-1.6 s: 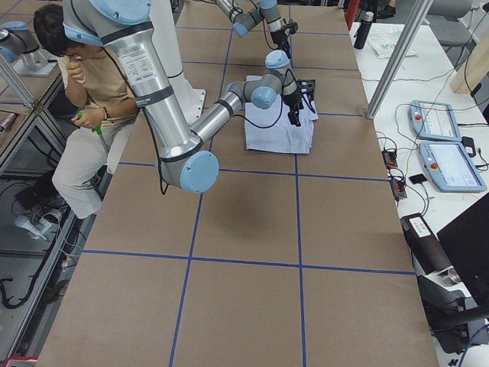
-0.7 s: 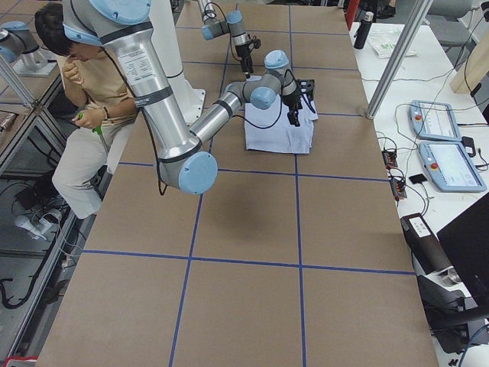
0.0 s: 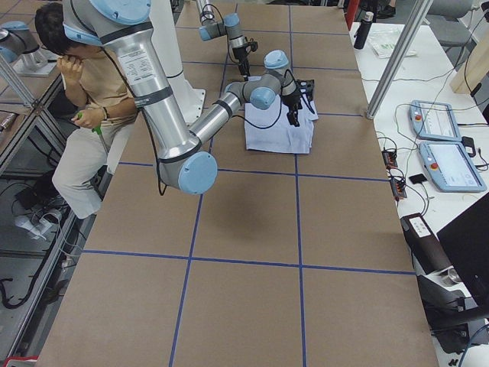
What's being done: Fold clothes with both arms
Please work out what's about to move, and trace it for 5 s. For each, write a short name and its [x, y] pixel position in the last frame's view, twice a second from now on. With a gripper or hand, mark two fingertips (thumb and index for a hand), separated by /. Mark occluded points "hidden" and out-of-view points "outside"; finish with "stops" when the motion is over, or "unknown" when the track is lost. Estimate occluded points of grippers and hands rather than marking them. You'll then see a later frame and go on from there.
light blue shirt: [280, 115] [280, 115] [280, 114] [280, 114] [292, 103] [300, 96] [302, 96] stops
robot's left gripper: [249, 78]/[247, 82] [249, 78]/[247, 80] [248, 79]/[248, 79] [257, 74]/[257, 74] [295, 65]/[295, 65] [332, 67]/[332, 67] [338, 68]/[338, 70] [330, 59]/[327, 68] stops
robot's right gripper: [300, 110]/[298, 126] [300, 110]/[298, 126] [300, 110]/[297, 125] [299, 110]/[296, 126] [297, 110]/[295, 126] [296, 110]/[294, 126] [293, 106]/[290, 122] [285, 95]/[279, 110] [278, 99]/[270, 110] [274, 108]/[266, 118] [272, 110]/[265, 119]

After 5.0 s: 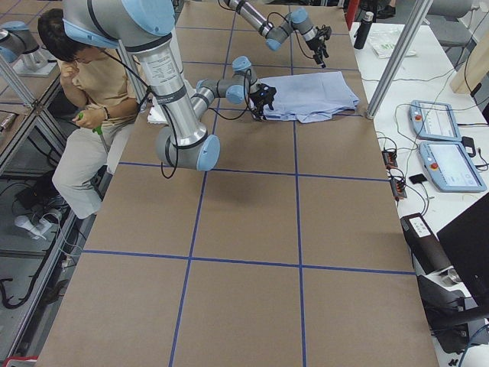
light blue shirt: [304, 97] [304, 97] [304, 97] [303, 98] [302, 100] [299, 101] [295, 102] [291, 103] stops
hand on the left: [76, 66]/[73, 62] [83, 85]/[82, 85] [89, 104]/[91, 109] [90, 109]/[93, 116] [86, 102]/[89, 110] [84, 99]/[88, 108] stops
hand on the right: [79, 115]/[75, 122] [82, 115]/[77, 121] [85, 114]/[80, 121] [85, 111]/[80, 118] [83, 106]/[78, 114] [82, 104]/[76, 112] stops
robot's left gripper: [327, 59]/[325, 68] [327, 59]/[324, 68] [327, 59]/[324, 68] [327, 59]/[324, 68] [321, 61]/[318, 69] [284, 67]/[282, 68] [267, 65]/[265, 65] [254, 74]/[253, 75] [243, 82]/[244, 84] [240, 89]/[241, 90] [239, 88]/[240, 90]
robot's right gripper: [272, 110]/[265, 119] [268, 109]/[261, 118] [267, 111]/[262, 118] [266, 114]/[266, 114] [260, 108]/[260, 108] [244, 109]/[244, 109] [246, 116]/[246, 117] [250, 121]/[250, 121] [250, 117]/[250, 117] stops

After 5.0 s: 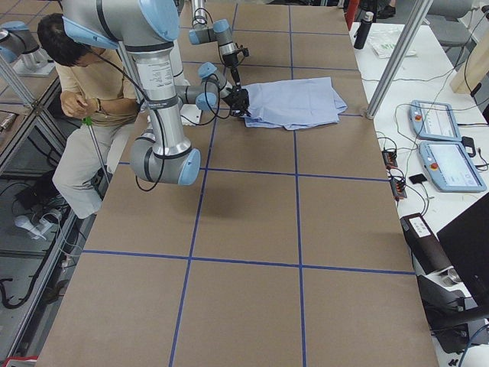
green-handled reacher stick: [98, 151] [98, 151] [100, 152] [104, 154] [107, 157] [108, 157] [108, 157] [109, 155] stops
hand on the left: [83, 99]/[86, 108] [81, 99]/[85, 108] [84, 104]/[87, 113] [89, 112]/[92, 121] [95, 120]/[97, 129] [94, 120]/[97, 129] [92, 120]/[96, 128] [95, 117]/[99, 125] stops
hand on the right: [79, 102]/[73, 111] [78, 102]/[73, 110] [81, 106]/[75, 114] [85, 112]/[79, 121] [89, 118]/[84, 127] [89, 119]/[83, 127] [88, 119]/[83, 127] [90, 115]/[85, 124] stops
robot's right gripper: [250, 116]/[250, 116] [249, 116]/[249, 116] [249, 116]/[249, 116] [249, 116]/[249, 116] [249, 116]/[249, 116] [248, 116]/[248, 116] [245, 118]/[245, 119] [247, 116]/[240, 126] [247, 116]/[238, 130] [247, 116]/[238, 129] [249, 115]/[242, 125]

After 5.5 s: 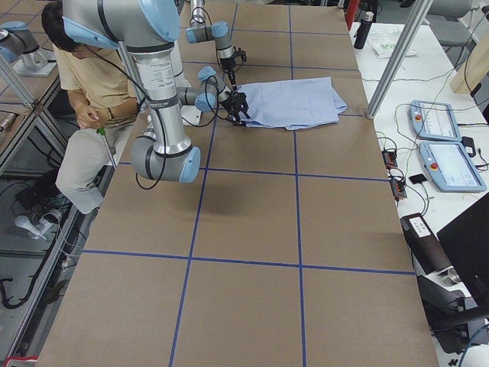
light blue shirt: [290, 103] [290, 103] [285, 103] [279, 103] [279, 102] [281, 100] [283, 98] [288, 98] [293, 100] stops
robot's left gripper: [236, 90]/[236, 90] [236, 90]/[236, 90] [235, 89]/[235, 89] [232, 77]/[232, 77] [224, 55]/[224, 55] [253, 61]/[253, 61] [291, 53]/[291, 53] [311, 67]/[311, 67] [317, 76]/[317, 78] [317, 70]/[317, 77] [308, 43]/[303, 51]
robot's right gripper: [249, 119]/[244, 125] [248, 122]/[247, 122] [249, 116]/[249, 117] [238, 102]/[238, 102] [229, 89]/[229, 90] [251, 87]/[251, 87] [280, 83]/[280, 83] [310, 87]/[310, 87] [322, 93]/[320, 96] [325, 89]/[319, 102] [315, 99]/[311, 113]

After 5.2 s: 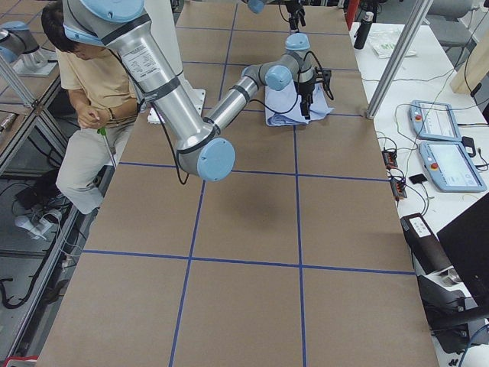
robot's left gripper: [304, 28]/[299, 37] outside outside outside outside outside stops
robot's right gripper: [311, 104]/[308, 119] [301, 144]/[303, 163] [270, 200]/[276, 225] [235, 232]/[234, 260] [241, 228]/[239, 254] [244, 212]/[244, 237] [234, 215]/[235, 240] [233, 217]/[234, 242] [234, 216]/[233, 242] [234, 219]/[233, 245] [234, 220]/[233, 246]

